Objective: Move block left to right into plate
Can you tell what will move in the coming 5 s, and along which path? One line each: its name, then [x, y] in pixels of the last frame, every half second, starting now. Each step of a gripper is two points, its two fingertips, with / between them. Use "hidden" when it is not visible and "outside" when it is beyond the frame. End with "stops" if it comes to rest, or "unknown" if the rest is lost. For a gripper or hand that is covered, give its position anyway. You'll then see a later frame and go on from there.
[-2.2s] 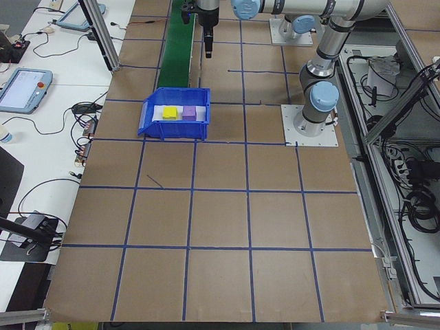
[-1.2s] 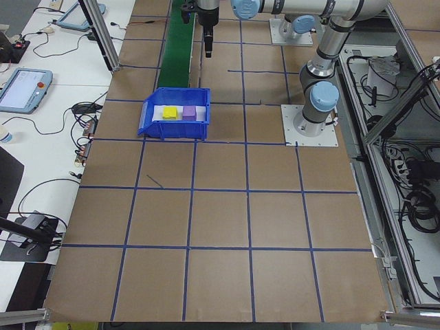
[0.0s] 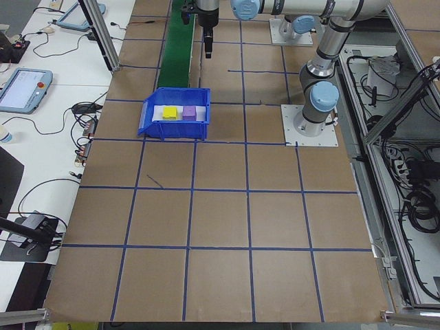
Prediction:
purple block: [189, 113] [189, 113] [189, 113] [189, 113] [189, 113] [189, 113] [189, 113] [189, 112] [184, 99] [178, 85] [168, 71]
robot's left gripper: [208, 58]/[208, 44] [206, 60]/[206, 46] [191, 82]/[191, 67] [184, 107]/[185, 92] [185, 116]/[186, 101] [187, 119]/[187, 104] [188, 120]/[188, 106] [190, 119]/[190, 114] [189, 110]/[189, 106] [180, 85]/[180, 81] [168, 72]/[169, 68]

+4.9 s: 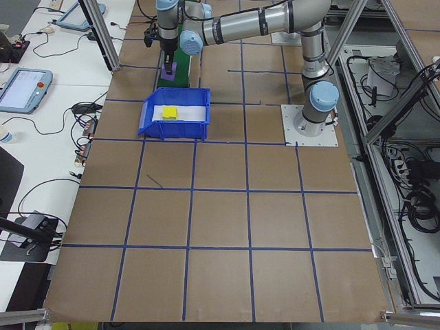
purple block: [168, 71] [169, 70] [174, 71] [177, 68] [177, 63] [178, 59] [178, 54] [178, 50] [179, 47] [179, 45] hidden
yellow block: [170, 114] [170, 114] [170, 114] [170, 114] [170, 114] [170, 114] [170, 114] [171, 110] [173, 99] [174, 87] [173, 71]
robot's left gripper: [170, 73]/[171, 69] [170, 73]/[172, 67] [175, 75]/[179, 63] [176, 68]/[180, 56] [169, 84]/[172, 71] [168, 110]/[171, 96] [169, 119]/[171, 105] [168, 119]/[169, 113] [168, 110]/[168, 105] [172, 83]/[172, 78] [170, 71]/[171, 68]

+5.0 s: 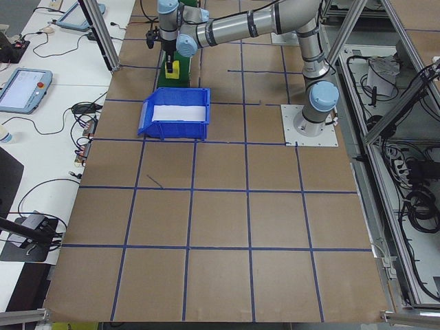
purple block: hidden hidden hidden hidden [182, 25] [182, 22] [183, 19] [183, 16] [184, 13] [184, 10] [184, 8]
yellow block: [173, 69] [175, 69] [178, 68] [179, 64] [180, 60] [180, 56] [180, 52] [181, 48] [181, 45] [182, 41] [183, 37]
robot's left gripper: [170, 72]/[171, 68] [174, 76]/[175, 63] [176, 72]/[177, 60] [182, 62]/[182, 49] [205, 56]/[204, 42] [211, 55]/[210, 42] [209, 52]/[209, 39] stops
robot's right gripper: outside outside outside outside outside [191, 2]/outside [181, 5]/[189, 2] [178, 11]/[186, 9] [179, 15]/[187, 12] [183, 17]/[185, 16] [184, 11]/[185, 10]

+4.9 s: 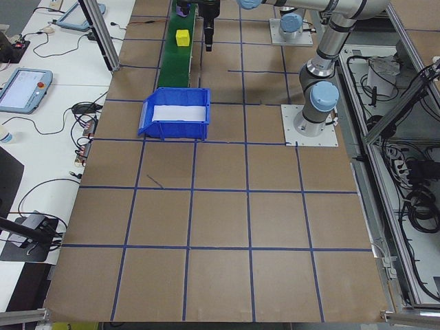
yellow block: [183, 38] [183, 34] [183, 31] [184, 27] [184, 24] [185, 21] [185, 18] [186, 15] [186, 12] [187, 9] [187, 5]
robot's right gripper: [183, 14]/[185, 13] outside outside outside outside outside outside outside [181, 1]/outside [184, 11]/[183, 3] [185, 9]/[185, 1]

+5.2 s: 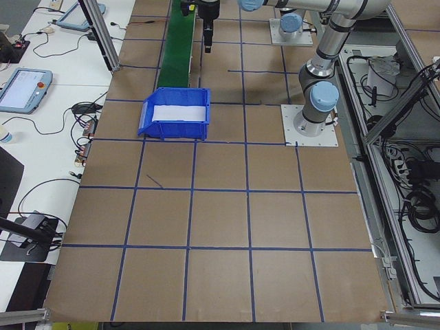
robot's right gripper: [186, 8]/outside [188, 5]/outside [191, 2]/[191, 1] outside outside outside outside outside outside outside outside

